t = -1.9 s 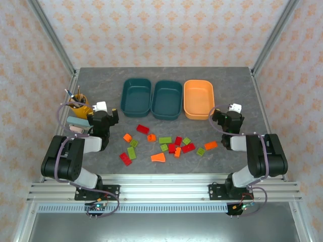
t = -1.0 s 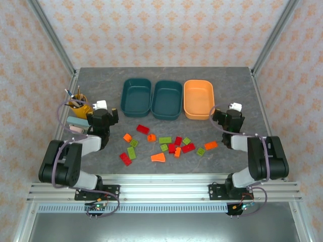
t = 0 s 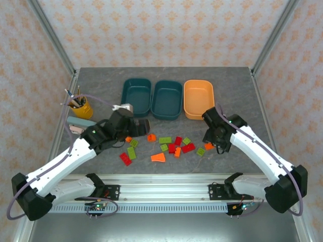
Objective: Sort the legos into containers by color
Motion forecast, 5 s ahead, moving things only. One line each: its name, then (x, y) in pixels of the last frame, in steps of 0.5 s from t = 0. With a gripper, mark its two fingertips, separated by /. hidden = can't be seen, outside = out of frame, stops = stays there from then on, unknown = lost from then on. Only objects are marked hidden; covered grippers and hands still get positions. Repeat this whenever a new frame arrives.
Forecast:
small green square brick: (201, 152) (201, 152) (201, 152) (201, 152) (199, 132) (196, 104) stops
robot's left gripper: (127, 126)/(146, 123) (145, 139)/(163, 141) (149, 139)/(166, 142) (149, 138)/(166, 141) (149, 134)/(166, 136) (148, 105)/(165, 101) (151, 106)/(167, 102) (153, 113)/(169, 110) (160, 139)/(176, 142) (160, 136)/(176, 140) (161, 136)/(177, 139)
robot's right gripper: (210, 140)/(222, 146) (198, 148)/(209, 154) (197, 148)/(207, 153) (198, 150)/(206, 154) (200, 137)/(205, 140) (196, 102)/(201, 104) (194, 102)/(202, 105) (205, 100)/(214, 104) (212, 140)/(219, 148) (208, 140)/(213, 148) (208, 142)/(212, 148)

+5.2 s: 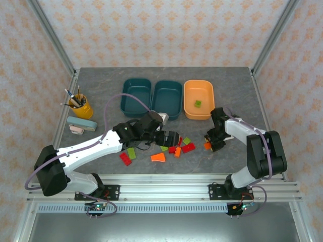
long orange brick: (210, 145) (209, 145) (189, 124) (171, 107) (165, 105) stops
long red brick: (126, 159) (126, 159) (126, 159) (126, 159) (126, 159) (126, 159) (126, 159) (126, 159) (125, 157) (124, 143) (129, 128)
robot's left gripper: (161, 136)/(177, 139) (160, 135)/(177, 138) (152, 128)/(169, 128) (131, 113)/(147, 105) (123, 117)/(138, 107) (117, 132)/(131, 123) (114, 163)/(124, 153) (118, 161)/(126, 152) (119, 163)/(125, 156) (118, 149)/(123, 145) (129, 103)/(136, 100)
robot's right gripper: (208, 143)/(212, 149) (209, 143)/(212, 148) (200, 122)/(204, 126) (169, 103)/(174, 105) (162, 104)/(169, 106) (164, 96)/(174, 97) (160, 143)/(170, 138) (156, 143)/(167, 138) (157, 143)/(167, 138) (157, 131)/(168, 127) (171, 93)/(182, 97)

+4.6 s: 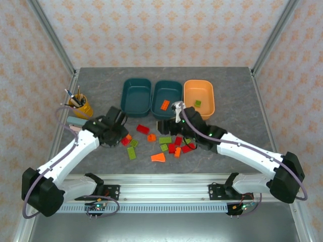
long red brick: (124, 140) (130, 125) (136, 111) (139, 105) (139, 105) hidden hidden hidden (139, 105) stops
smooth red brick: (143, 130) (143, 130) (143, 130) (143, 130) (143, 130) (143, 130) (143, 130) (143, 130) (142, 131) (136, 117) (133, 110)
robot's left gripper: (118, 139)/(123, 134) (132, 99)/(138, 96) (134, 102)/(141, 100) (130, 97)/(142, 94) (123, 117)/(136, 111) (117, 142)/(127, 134) (132, 138)/(139, 129) (139, 135)/(145, 126) (141, 133)/(143, 129) (134, 123)/(137, 120) (127, 96)/(131, 94)
robot's right gripper: (159, 123)/(171, 120) (173, 92)/(184, 96) (179, 95)/(190, 100) (187, 106)/(199, 112) (187, 117)/(199, 121) (170, 127)/(181, 125) (163, 123)/(174, 121) (165, 122)/(176, 121) (165, 122)/(177, 121) (166, 119)/(177, 118) (169, 105)/(180, 106)

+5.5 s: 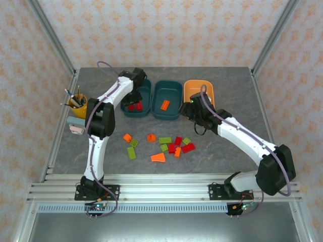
small green square brick: (186, 141) (186, 141) (186, 141) (186, 141) (185, 141) (189, 121) (192, 105) (192, 106) (193, 108) stops
robot's left gripper: (127, 105)/(132, 104) (124, 106)/(134, 104) (127, 103)/(139, 98) (123, 118)/(136, 112) (124, 123)/(136, 117) (132, 116)/(144, 111) (136, 110)/(148, 104) (127, 119)/(139, 112) (119, 141)/(130, 131) (124, 144)/(131, 137) (124, 133)/(129, 129)
robot's right gripper: (184, 109)/(194, 115) (188, 127)/(197, 132) (186, 132)/(194, 138) (183, 138)/(191, 144) (185, 139)/(189, 143) (193, 105)/(198, 108) (191, 105)/(196, 108) (192, 103)/(200, 107) (160, 126)/(170, 123) (158, 131)/(168, 127) (161, 126)/(172, 124)

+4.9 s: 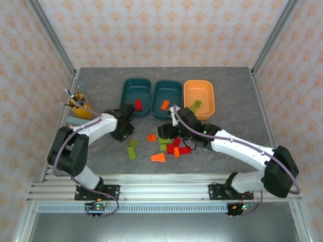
small orange square brick: (125, 136) hidden hidden (169, 112) (169, 112) (169, 112) (169, 112) (169, 112) (169, 112) hidden (169, 112)
robot's left gripper: (123, 138)/(128, 134) (152, 100)/(158, 98) (166, 109)/(172, 109) (164, 112)/(174, 111) (149, 97)/(163, 94) (109, 129)/(123, 123) (94, 147)/(108, 139) (91, 150)/(104, 142) (90, 152)/(103, 144) (114, 141)/(127, 136) (144, 121)/(157, 118)
robot's right gripper: (159, 129)/(169, 126) (182, 100)/(193, 102) (189, 102)/(198, 107) (189, 105)/(198, 111) (189, 110)/(200, 114) (151, 132)/(163, 130) (131, 137)/(144, 137) (130, 142)/(142, 144) (134, 143)/(139, 144) (158, 114)/(163, 116) (198, 103)/(202, 104)

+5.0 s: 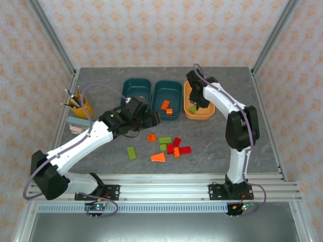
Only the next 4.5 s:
rounded orange brick: (151, 138) (151, 138) (151, 138) (151, 138) (151, 138) (151, 137) (150, 135) hidden (172, 103) (173, 105)
robot's left gripper: (143, 122)/(156, 118) (151, 122)/(165, 120) (147, 126)/(161, 124) (143, 135)/(157, 133) (145, 138)/(157, 137) (148, 138)/(154, 138) (151, 122)/(157, 121) (169, 97)/(175, 96) (167, 103)/(175, 101) (159, 90)/(171, 88)
robot's right gripper: (197, 102)/(202, 104) (198, 108)/(206, 111) (194, 91)/(205, 95) (178, 131)/(189, 131) (178, 137)/(188, 137) (176, 137)/(186, 137) (181, 127)/(192, 128) (194, 100)/(205, 106) (194, 97)/(205, 104) (191, 107)/(203, 110)

